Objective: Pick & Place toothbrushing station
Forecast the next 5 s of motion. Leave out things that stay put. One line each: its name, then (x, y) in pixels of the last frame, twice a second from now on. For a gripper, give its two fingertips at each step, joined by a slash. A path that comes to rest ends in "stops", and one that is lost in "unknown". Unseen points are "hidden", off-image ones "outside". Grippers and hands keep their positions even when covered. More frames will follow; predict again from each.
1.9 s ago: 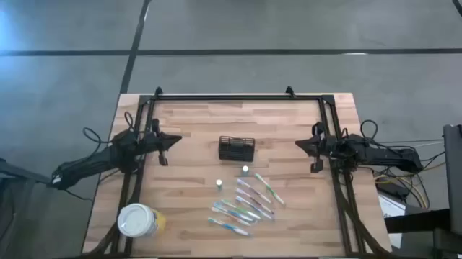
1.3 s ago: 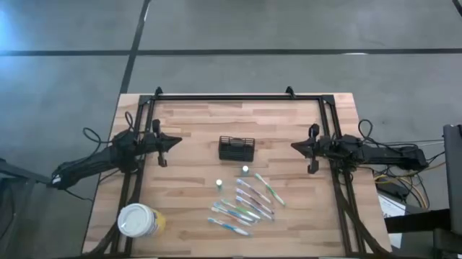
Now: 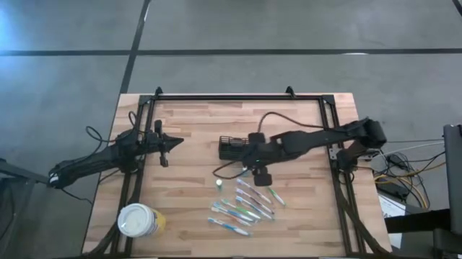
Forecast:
teal toothpaste tube with white cap: (245, 171) hidden hidden hidden hidden hidden hidden hidden hidden (235, 141) (232, 144)
robot's right gripper: (248, 170)/(246, 160) (246, 176)/(244, 167) (246, 174)/(245, 166) (245, 175)/(245, 167) (244, 173)/(244, 166) (244, 172)/(244, 168) (245, 170)/(245, 166) (248, 152)/(248, 147) (247, 137)/(247, 133) (239, 141)/(238, 137) (233, 146)/(233, 142)

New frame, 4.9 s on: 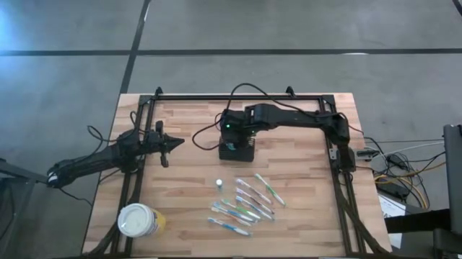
robot's right gripper: (233, 145)/(233, 141) (234, 149)/(233, 145) (233, 151)/(232, 147) (234, 151)/(233, 148) (235, 153)/(234, 150) (234, 155)/(233, 151) (234, 157)/(233, 150) (234, 154)/(233, 147) (235, 143)/(234, 138) (266, 135)/(266, 135) (245, 143)/(245, 143)

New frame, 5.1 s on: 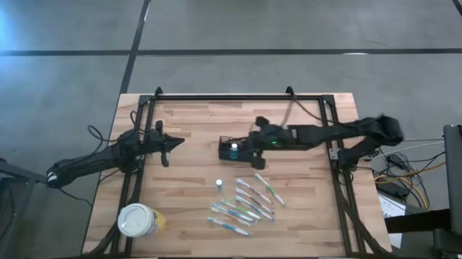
robot's right gripper: (241, 143)/(241, 143) (233, 144)/(233, 144) (234, 145)/(234, 145) (233, 150)/(233, 150) (233, 146)/(233, 146) (234, 147)/(234, 147) (233, 145)/(233, 145) (235, 145)/(235, 145) (236, 147)/(236, 147) (234, 152)/(234, 152) (233, 153)/(233, 153)

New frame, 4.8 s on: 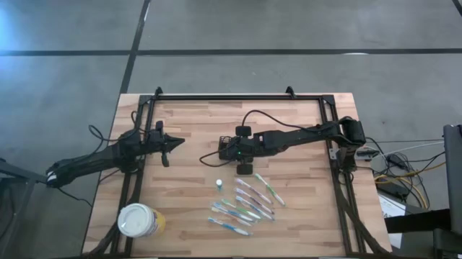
robot's left gripper: (185, 142)/(185, 142) (185, 142)/(185, 142) (185, 142)/(185, 142) (185, 142)/(185, 142) (185, 142)/(185, 142) (185, 141)/(185, 142) (181, 131)/(181, 131) (208, 150)/(207, 152) (222, 179)/(216, 188) (224, 181)/(215, 186) (227, 180)/(218, 185)
robot's right gripper: (233, 152)/(233, 152) (232, 152)/(232, 152) (233, 150)/(233, 150) (237, 147)/(237, 147) (278, 143)/(278, 143) (291, 146)/(291, 146) (289, 142)/(289, 142) stops

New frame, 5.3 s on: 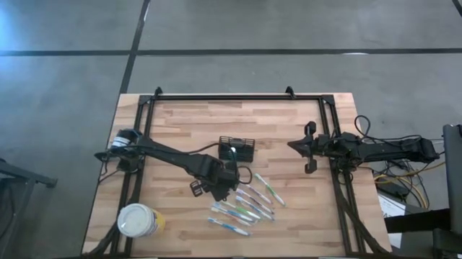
teal toothpaste tube with white cap: hidden hidden hidden hidden (213, 170) (204, 154) (200, 148) (208, 131) (228, 132) (239, 141) (240, 144)
robot's left gripper: (224, 180)/(217, 184) (225, 181)/(219, 184) (224, 183)/(219, 185) (223, 180)/(219, 183) (207, 161)/(204, 166) (190, 142)/(189, 147) (188, 142)/(188, 147) (189, 120)/(190, 125) (224, 123)/(224, 128) (236, 133)/(236, 137) (236, 137)/(236, 142)

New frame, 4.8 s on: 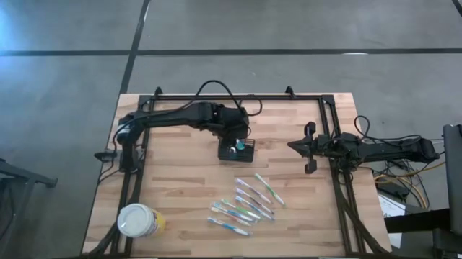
teal toothpaste tube with white cap: (240, 143) (240, 146) (240, 149) stops
robot's left gripper: (236, 135)/(235, 140) (238, 140)/(237, 144) (239, 143)/(239, 148) (240, 145)/(239, 150) (241, 142)/(238, 153) (243, 139)/(240, 151) (236, 134)/(233, 147) (217, 122)/(217, 123) (219, 127)/(219, 127) (222, 129)/(222, 129) (223, 134)/(223, 134)
robot's right gripper: (288, 144)/(288, 144) (288, 144)/(288, 144) (288, 144)/(288, 144) (288, 144)/(288, 144) (288, 144)/(288, 144) (288, 144)/(288, 144) (287, 144)/(287, 144) (283, 145)/(283, 144) (268, 154)/(268, 154) (250, 170)/(250, 170) (245, 167)/(245, 167)

